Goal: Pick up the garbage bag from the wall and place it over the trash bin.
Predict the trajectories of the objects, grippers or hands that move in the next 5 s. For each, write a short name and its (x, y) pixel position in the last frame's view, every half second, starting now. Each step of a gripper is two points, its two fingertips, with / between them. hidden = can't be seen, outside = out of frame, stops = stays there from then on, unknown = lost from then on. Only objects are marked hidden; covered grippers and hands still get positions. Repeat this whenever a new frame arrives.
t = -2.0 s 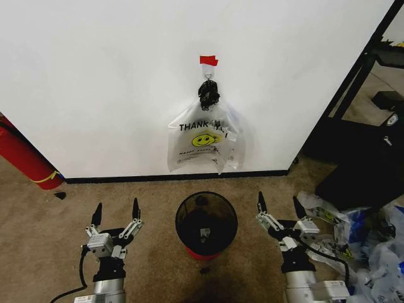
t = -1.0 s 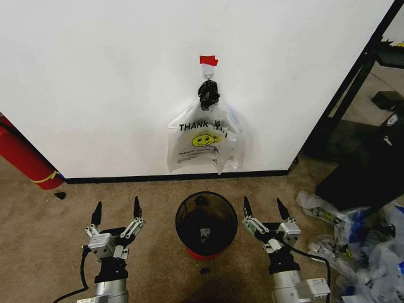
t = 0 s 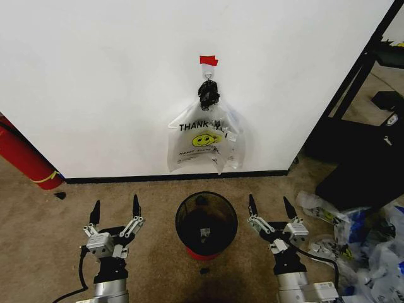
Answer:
robot's left gripper: (99, 201)/(134, 196) (106, 201)/(140, 197) (100, 207)/(136, 202) (87, 208)/(125, 200) (85, 207)/(123, 199) (85, 208)/(122, 199) (84, 208)/(122, 199) (83, 208)/(120, 199) (82, 206)/(120, 197) (86, 207)/(123, 198) (90, 206)/(126, 198)
robot's right gripper: (281, 198)/(252, 197) (266, 165)/(251, 158) (229, 135)/(218, 126) (215, 120)/(204, 109) (212, 109)/(203, 98) (211, 105)/(208, 101) (210, 109)/(202, 100) (208, 106)/(204, 101) (209, 104)/(209, 104) (215, 122)/(215, 122) (221, 138)/(221, 138)

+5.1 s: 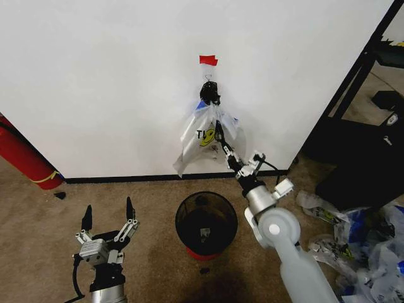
translucent plastic bag with blue handles: (208, 134) (217, 140) (222, 144) (226, 148) (229, 152) (231, 155) (234, 158) (235, 160) (235, 161) (234, 158) (229, 149)
robot's left gripper: (90, 206)/(127, 198) (95, 205)/(130, 198) (98, 205)/(132, 198) (97, 205)/(130, 198) (97, 205)/(130, 198) (94, 207)/(128, 199) (94, 208)/(128, 200) (95, 209)/(128, 201) (96, 210)/(129, 202) (102, 202)/(136, 197) (125, 176)/(158, 179)
robot's right gripper: (222, 141)/(222, 141) (227, 162)/(227, 162) (230, 178)/(230, 178) (232, 197)/(232, 197) (239, 210)/(239, 210) (242, 221)/(242, 221) (248, 231)/(248, 231) (252, 238)/(252, 238) (258, 243)/(258, 243) (258, 218)/(257, 218) (249, 189)/(249, 189)

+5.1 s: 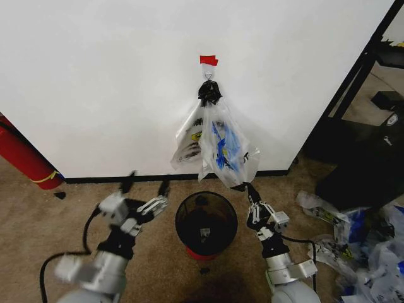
translucent plastic bag with blue handles: (228, 147) (228, 147) (229, 148) (231, 148) (234, 149) (234, 149) (231, 148) (217, 152) (219, 151) (225, 150) (223, 150)
robot's left gripper: (140, 173)/(170, 176) (192, 156)/(218, 163) (216, 151)/(238, 154) (218, 154)/(234, 156) (225, 156)/(232, 157) (228, 154)/(231, 154) (226, 150)/(226, 150) (218, 147)/(218, 147) (220, 154)/(220, 154) (238, 157)/(238, 157) (238, 157)/(238, 157)
robot's right gripper: (249, 187)/(249, 187) (250, 186)/(250, 186) (254, 188)/(254, 188) (255, 190)/(255, 190) (256, 190)/(256, 190) (256, 189)/(256, 189) (258, 188)/(258, 188) (275, 198)/(264, 198) (275, 160)/(250, 171) (266, 159)/(243, 173) (246, 158)/(230, 168)

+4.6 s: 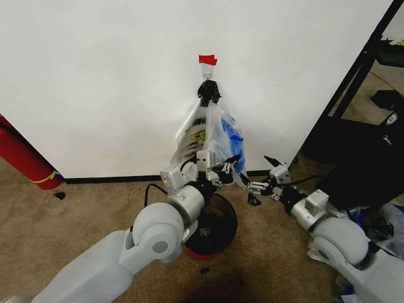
translucent plastic bag with blue handles: (225, 150) (223, 150) (220, 149) (220, 148) (225, 149) (223, 150) (217, 151) stops
robot's left gripper: (238, 157)/(238, 157) (238, 156)/(238, 156) (233, 154)/(233, 154) (226, 153)/(226, 153) (223, 155)/(223, 155) (226, 155)/(226, 155) (227, 159)/(227, 159) (229, 157)/(229, 157) (230, 157)/(230, 157) (223, 157)/(223, 157) (219, 158)/(219, 158)
robot's right gripper: (263, 158)/(240, 172) (246, 159)/(231, 168) (234, 163)/(231, 164) (239, 160)/(239, 160) (252, 160)/(252, 160) (262, 149)/(250, 153) (248, 143)/(230, 162) (233, 151)/(223, 164) (229, 154)/(223, 161) (228, 154)/(228, 154) (235, 155)/(235, 155)

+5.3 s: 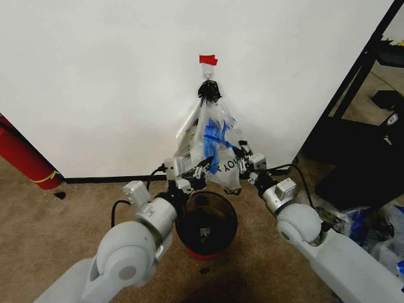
translucent plastic bag with blue handles: (216, 150) (211, 151) (213, 156) (215, 161) (219, 167) (223, 180) (225, 181) (230, 176) (225, 171) (217, 174) (211, 178)
robot's left gripper: (211, 158)/(211, 158) (199, 162)/(199, 162) (199, 168)/(199, 168) (195, 181)/(195, 181) (192, 189)/(193, 189) (191, 197)/(191, 197) (189, 187)/(189, 187) (184, 168)/(184, 168) (173, 152)/(173, 152) (172, 158)/(172, 158) (177, 162)/(177, 162)
robot's right gripper: (234, 149)/(234, 149) (231, 148)/(231, 148) (241, 155)/(241, 155) (246, 165)/(246, 165) (254, 175)/(254, 175) (260, 178)/(260, 179) (267, 169)/(267, 169) (281, 153)/(281, 153) (275, 140)/(275, 140) (254, 147)/(253, 147) (240, 157)/(240, 157)

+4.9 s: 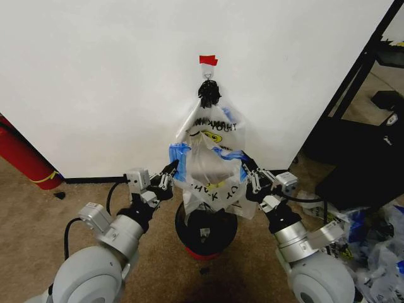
translucent plastic bag with blue handles: (212, 176) (209, 184) (206, 191) (205, 194) (204, 197) (203, 201) (202, 204) (202, 208) (203, 215) (203, 220) (203, 227)
robot's left gripper: (176, 162)/(176, 162) (179, 167)/(180, 167) (180, 170)/(180, 170) (180, 172)/(180, 172) (176, 180)/(176, 180) (174, 190)/(174, 190) (170, 203)/(170, 203) (168, 216)/(168, 216) (167, 226)/(167, 226) (166, 237)/(166, 237) (165, 248)/(165, 248)
robot's right gripper: (242, 156)/(242, 156) (237, 161)/(237, 161) (234, 168)/(234, 168) (236, 172)/(236, 173) (231, 180)/(231, 180) (230, 192)/(230, 192) (234, 200)/(234, 200) (238, 209)/(237, 209) (242, 223)/(242, 223) (244, 228)/(244, 228) (243, 237)/(243, 236)

